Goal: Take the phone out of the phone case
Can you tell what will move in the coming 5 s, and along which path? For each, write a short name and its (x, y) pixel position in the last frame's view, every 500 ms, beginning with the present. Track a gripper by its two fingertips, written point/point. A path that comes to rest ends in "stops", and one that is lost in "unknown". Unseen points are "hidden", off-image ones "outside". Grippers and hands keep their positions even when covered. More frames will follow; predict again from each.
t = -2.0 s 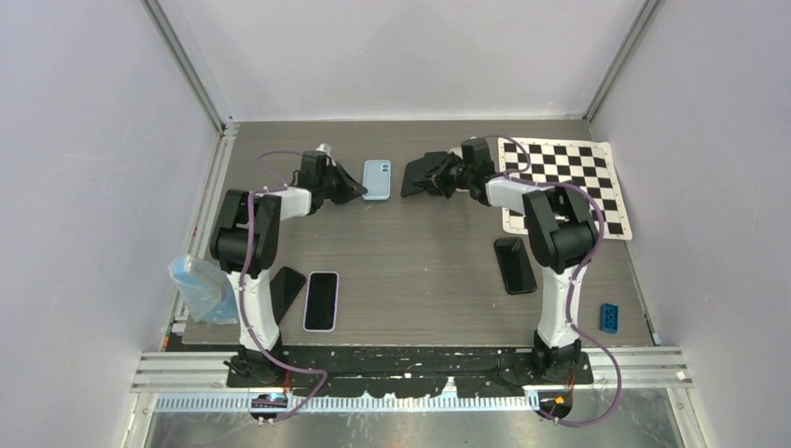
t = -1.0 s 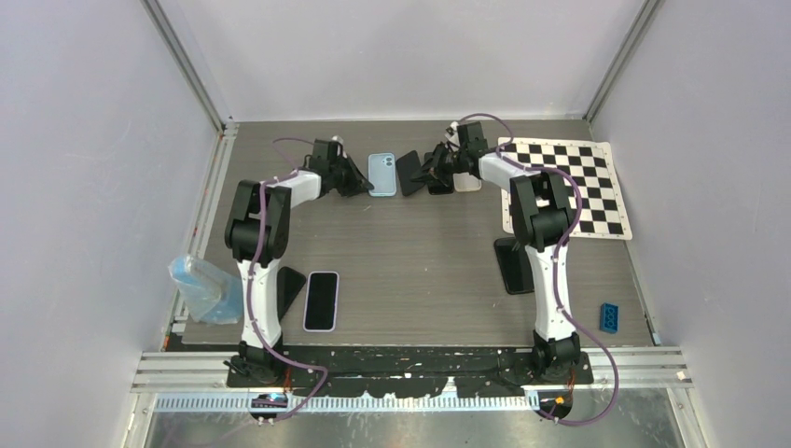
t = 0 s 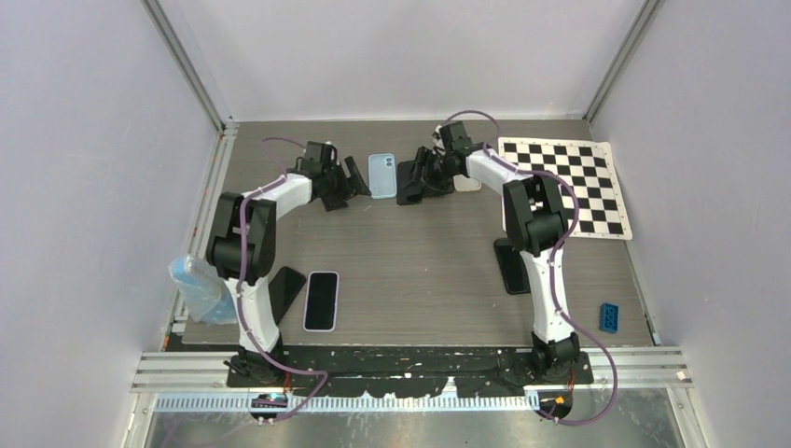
lilac phone case: (321, 301) (321, 301) (321, 301) (321, 301) (332, 299) (332, 299) (337, 294) (344, 285) (356, 260) (366, 249) (367, 248)
black phone with purple edges: (321, 301) (321, 301) (321, 301) (321, 301) (332, 299) (332, 299) (337, 294) (344, 285) (356, 260) (366, 249) (367, 248)
robot's left gripper: (347, 204)/(369, 192) (321, 215)/(349, 203) (289, 266)/(321, 251) (296, 306)/(326, 290) (316, 304)/(347, 292) (317, 303)/(352, 300) (322, 301)/(351, 299) (329, 288)/(357, 283) (345, 265)/(369, 251) (356, 258)/(377, 242) (350, 255)/(376, 235)
robot's right gripper: (404, 189)/(419, 196) (413, 195)/(438, 200) (417, 219)/(444, 224) (415, 219)/(440, 226) (411, 220)/(434, 227) (410, 226)/(433, 233) (413, 229)/(435, 238) (406, 243)/(425, 251) (387, 260)/(403, 264) (370, 257)/(380, 259) (371, 259)/(374, 260)

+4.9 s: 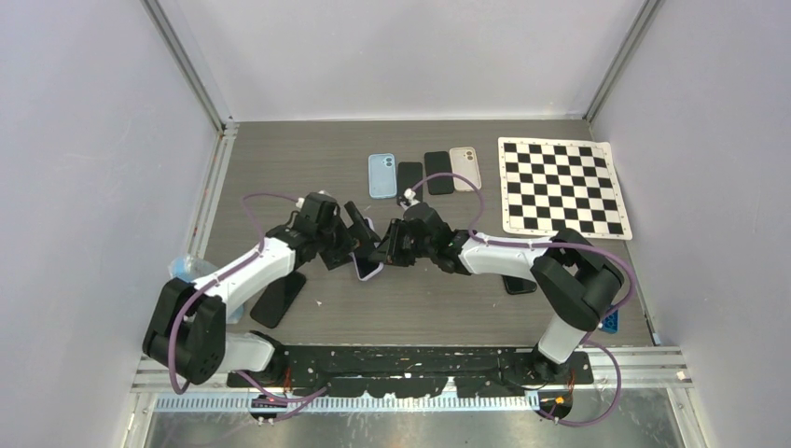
lilac phone case: (366, 249) (376, 239) (376, 200) (368, 189) (365, 191) (364, 189) (363, 185) (358, 178) (350, 170) stops
black phone with purple edges: (366, 249) (376, 239) (376, 200) (368, 189) (365, 191) (364, 189) (363, 185) (358, 178) (350, 170) stops
robot's left gripper: (352, 257)/(377, 237) (337, 238)/(362, 219) (362, 200)/(375, 188) (373, 193)/(377, 182) (374, 196)/(376, 188) (373, 195)/(376, 188) (372, 190)/(373, 188) (366, 174)/(366, 172) (357, 164)/(356, 161) stops
robot's right gripper: (371, 259)/(374, 260) (380, 248)/(383, 249) (385, 211)/(386, 212) (377, 205)/(377, 207) (375, 208)/(376, 210) (375, 213)/(376, 215) (374, 212)/(376, 216) (378, 219)/(383, 225) (371, 211)/(373, 212) (363, 198)/(366, 200) (358, 201)/(360, 201)

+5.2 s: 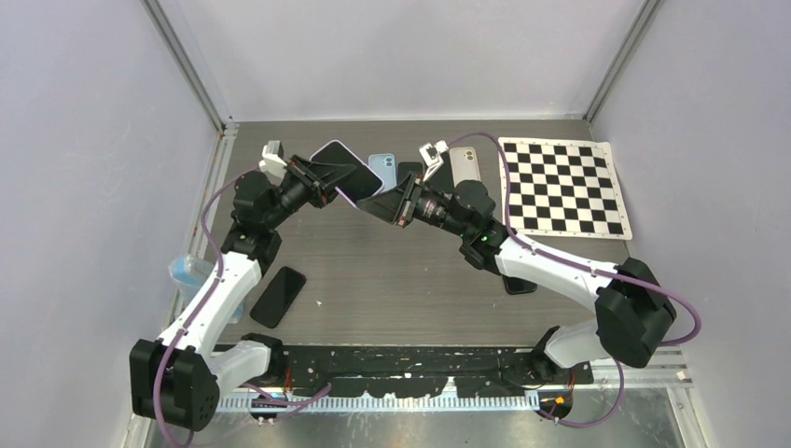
lilac phone case: (346, 173) (357, 184) (359, 189) (356, 198) (355, 213) (353, 214) (356, 216) (360, 213) (360, 205) (355, 206) (352, 209)
black phone with purple edges: (346, 173) (357, 183) (359, 189) (356, 198) (355, 213) (353, 214) (356, 216) (360, 213) (360, 205) (355, 206) (352, 209)
robot's left gripper: (355, 170)/(355, 167) (364, 180)/(363, 176) (362, 182)/(362, 179) (364, 201)/(366, 200) (364, 212)/(365, 212) (364, 212)/(365, 213) (367, 214)/(368, 213) (371, 213)/(371, 211) (370, 203)/(370, 200) (364, 202)/(365, 202) (360, 207)/(360, 207)
robot's right gripper: (358, 206)/(361, 205) (363, 223)/(366, 220) (379, 239)/(392, 228) (383, 249)/(400, 239) (372, 251)/(378, 249) (367, 251)/(372, 248) (370, 255)/(371, 253) (373, 260)/(374, 257) (371, 265)/(373, 259) (373, 256)/(377, 249) (362, 240)/(363, 240)

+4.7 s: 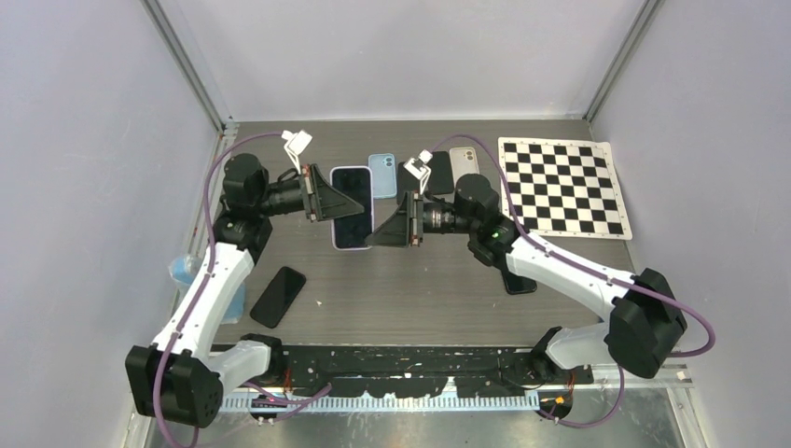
lilac phone case: (352, 208) (351, 211) (354, 213) (355, 214) (357, 209) (352, 197) (349, 194) (347, 190) (344, 187) (340, 178) (339, 177)
black phone with purple edges: (352, 208) (351, 211) (354, 213) (355, 214) (357, 209) (352, 197) (349, 194) (347, 190) (344, 187) (340, 178) (339, 176)
robot's left gripper: (362, 206)/(363, 206) (360, 208)/(361, 207) (364, 209)/(364, 208) (366, 211)/(367, 209) (366, 208)/(367, 206) (361, 195)/(361, 192) (358, 192)/(359, 190) (358, 186)/(358, 184) (355, 184)/(355, 182) (352, 174)/(352, 172) (353, 168)/(353, 166)
robot's right gripper: (366, 241)/(369, 239) (363, 244)/(364, 242) (369, 249)/(369, 245) (372, 252)/(372, 246) (374, 256)/(374, 250) (382, 278)/(382, 267) (375, 240)/(377, 231) (370, 225)/(371, 220) (369, 219)/(369, 218) (362, 212)/(363, 212) (364, 205)/(367, 205)

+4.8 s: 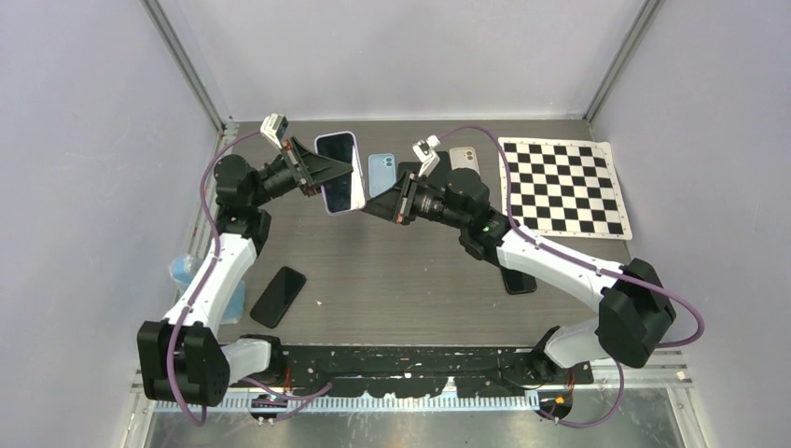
lilac phone case: (340, 173) (337, 184) (335, 189) (333, 188) (329, 185) (326, 180) (327, 178) (332, 178) (355, 161) (374, 152) (369, 165)
black phone with purple edges: (340, 173) (337, 183) (335, 188) (333, 187) (329, 184) (326, 180) (327, 178) (332, 178) (355, 161) (374, 151) (369, 163)
robot's left gripper: (354, 168)/(354, 166) (345, 177)/(344, 175) (344, 182)/(343, 179) (343, 183)/(342, 180) (340, 181)/(340, 178) (335, 174)/(335, 170) (340, 172)/(339, 169) (342, 174)/(342, 172) (342, 196)/(350, 186) (342, 199)/(348, 196) (344, 197)/(350, 195)
robot's right gripper: (363, 205)/(364, 205) (387, 208)/(393, 206) (369, 221)/(368, 217) (356, 211)/(357, 210) (354, 210)/(355, 209) (350, 204)/(350, 205) (342, 198)/(344, 199) (340, 202)/(341, 203) (360, 184)/(360, 185) (378, 172)/(378, 174) (372, 182)/(372, 184)

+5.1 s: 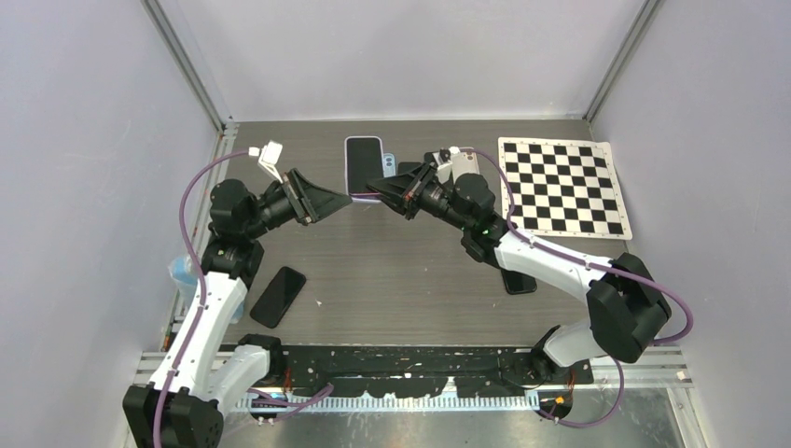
lilac phone case: (365, 170) (363, 165) (360, 167) (358, 167) (357, 168) (339, 176) (329, 176) (326, 178) stops
black phone with purple edges: (365, 167) (363, 162) (361, 165) (359, 163) (359, 162) (357, 163) (355, 162) (355, 171) (351, 177) stops
robot's left gripper: (345, 197)/(350, 196) (343, 197)/(349, 197) (343, 193)/(349, 192) (342, 192)/(349, 189) (349, 188)/(349, 187) (324, 200)/(325, 198) (312, 190)/(314, 189) (318, 196)/(324, 189) (295, 201)/(311, 184) (289, 204)/(308, 187) (285, 207)/(305, 191)
robot's right gripper: (369, 184)/(369, 185) (368, 179)/(368, 181) (365, 181)/(364, 183) (363, 179)/(362, 181) (362, 179)/(361, 181) (359, 185)/(359, 187) (351, 167)/(352, 168) (360, 192)/(362, 193) (351, 191)/(353, 192) (350, 193)/(355, 197) (343, 199)/(368, 207)

